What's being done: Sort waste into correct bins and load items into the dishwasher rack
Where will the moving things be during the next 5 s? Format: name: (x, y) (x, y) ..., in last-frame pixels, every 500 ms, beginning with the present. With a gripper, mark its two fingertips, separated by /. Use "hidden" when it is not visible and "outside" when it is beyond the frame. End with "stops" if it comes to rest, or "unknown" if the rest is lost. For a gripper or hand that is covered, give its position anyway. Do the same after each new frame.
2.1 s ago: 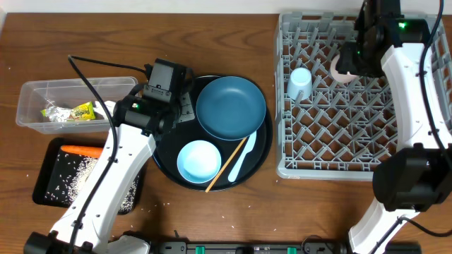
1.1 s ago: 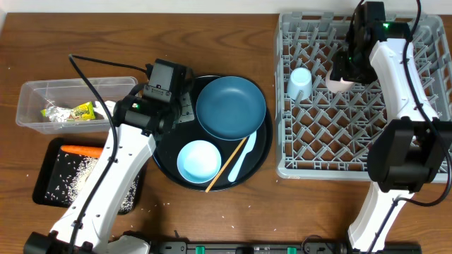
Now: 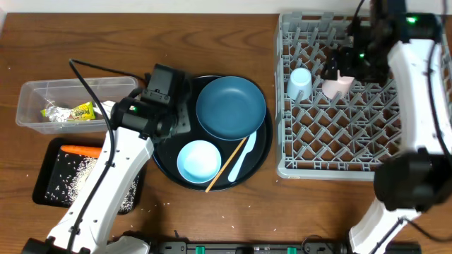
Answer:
small light blue bowl: (199, 162) (199, 162) (199, 162) (200, 161) (202, 157) (205, 141) (215, 131) stops
robot's left gripper: (164, 121)/(177, 119) (168, 149)/(180, 147) (175, 155)/(187, 154) (176, 162)/(187, 161) (181, 160)/(182, 159) (185, 143)/(185, 143) (195, 134)/(196, 134) stops
robot's right gripper: (324, 75)/(355, 78) (326, 84)/(358, 87) (325, 87)/(357, 91) (325, 88)/(357, 92) (324, 89)/(355, 92) (292, 94)/(319, 91) (249, 109)/(269, 102) (228, 123)/(243, 114) (233, 118)/(237, 115) (231, 118)/(237, 114) (227, 116)/(234, 112)

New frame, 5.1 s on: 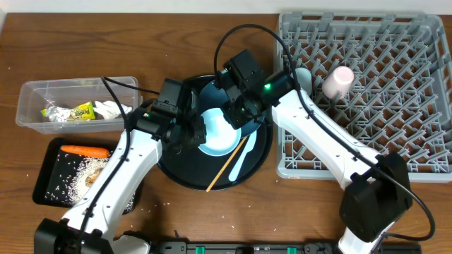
small light blue bowl: (217, 132) (226, 123) (235, 114) (312, 79) (392, 50) (410, 54) (428, 57) (434, 60) (421, 61) (407, 62) (399, 62)
robot's left gripper: (198, 136)/(199, 136) (198, 135)/(199, 134) (181, 105)/(205, 102) (160, 114)/(185, 110) (151, 115)/(190, 108) stops
robot's right gripper: (227, 118)/(234, 113) (231, 119)/(231, 119) (237, 111)/(237, 111) (349, 66)/(349, 66) outside outside outside outside (436, 42)/(436, 42) (397, 38)/(407, 32) (385, 41)/(401, 31)

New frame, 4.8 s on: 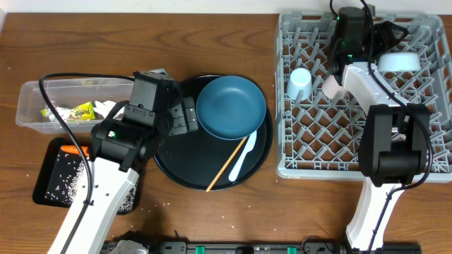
robot's right gripper: (391, 41)/(407, 31) (378, 43)/(400, 32) (421, 49)/(428, 49) (400, 57)/(400, 57) (406, 58)/(406, 58) (410, 70)/(410, 70) (415, 82)/(415, 82) (389, 122)/(392, 124) (382, 126)/(389, 130) (381, 131)/(383, 132) (386, 129)/(386, 129)

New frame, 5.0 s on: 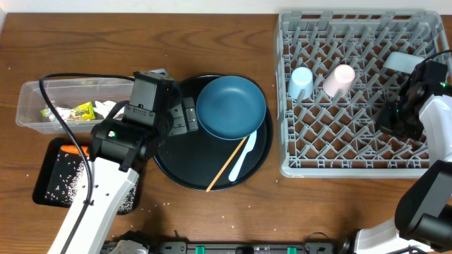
robot's left gripper: (151, 115)/(189, 108) (151, 115)/(189, 108) (151, 115)/(189, 108) (136, 105)/(175, 97) (85, 122)/(121, 101) (78, 126)/(113, 102) stops
robot's right gripper: (386, 129)/(386, 129) (380, 118)/(399, 128) (331, 78)/(347, 78) (262, 71)/(275, 63) (252, 70)/(263, 65) (246, 70)/(257, 65) (244, 90)/(252, 84) (247, 90)/(255, 84) (254, 95)/(262, 91) (256, 98)/(259, 96) (255, 96)/(255, 96)

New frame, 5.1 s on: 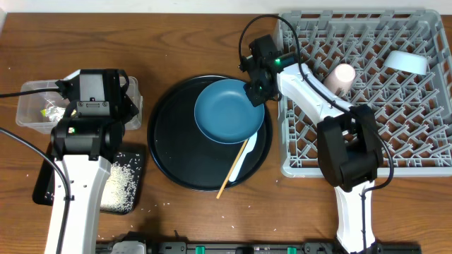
dark blue plate: (229, 111) (223, 114) (220, 118) (220, 120) (219, 120) (217, 120) (214, 114) (261, 85) (346, 81) (433, 102) (441, 114)
robot's right gripper: (255, 96)/(255, 96) (250, 101)/(250, 101) (247, 105)/(247, 105) (241, 108)/(249, 105) (243, 111)/(247, 109) (245, 109)/(245, 109) (240, 100)/(240, 100) (284, 75)/(284, 75) outside outside outside

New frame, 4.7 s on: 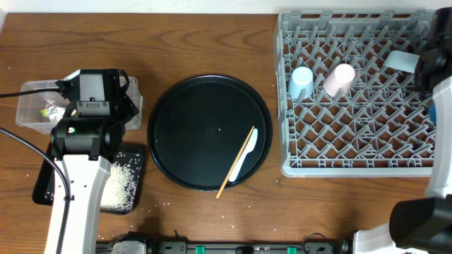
pink cup: (340, 80) (340, 80) (340, 80) (340, 80) (340, 80) (333, 76) (329, 72) (325, 69) stops
small light blue bowl: (406, 62) (406, 62) hidden hidden (406, 62) (403, 60) (397, 57) (393, 55) stops
dark blue plate: (448, 106) (436, 120) (432, 116) (434, 109) (432, 99) (406, 92) (400, 85) (392, 83) (377, 94) (368, 101) (366, 102)
grey dishwasher rack: (366, 93) (366, 93) (366, 93) (366, 93) (366, 93) (362, 90) (358, 87) (355, 84) stops
light blue cup: (301, 83) (301, 83) (301, 83) (301, 83) (301, 83) (297, 78) (292, 73) (287, 69) stops
round black tray: (210, 132) (210, 132) (210, 132) (210, 132) (210, 132) (210, 132) (204, 132) (199, 131) stops
robot's right gripper: outside outside outside outside (441, 89)/(441, 89) (407, 86)/(407, 86) (395, 84)/(395, 84) (397, 67)/(397, 67) (369, 72)/(369, 72) (340, 91)/(340, 91) (272, 97)/(275, 97)

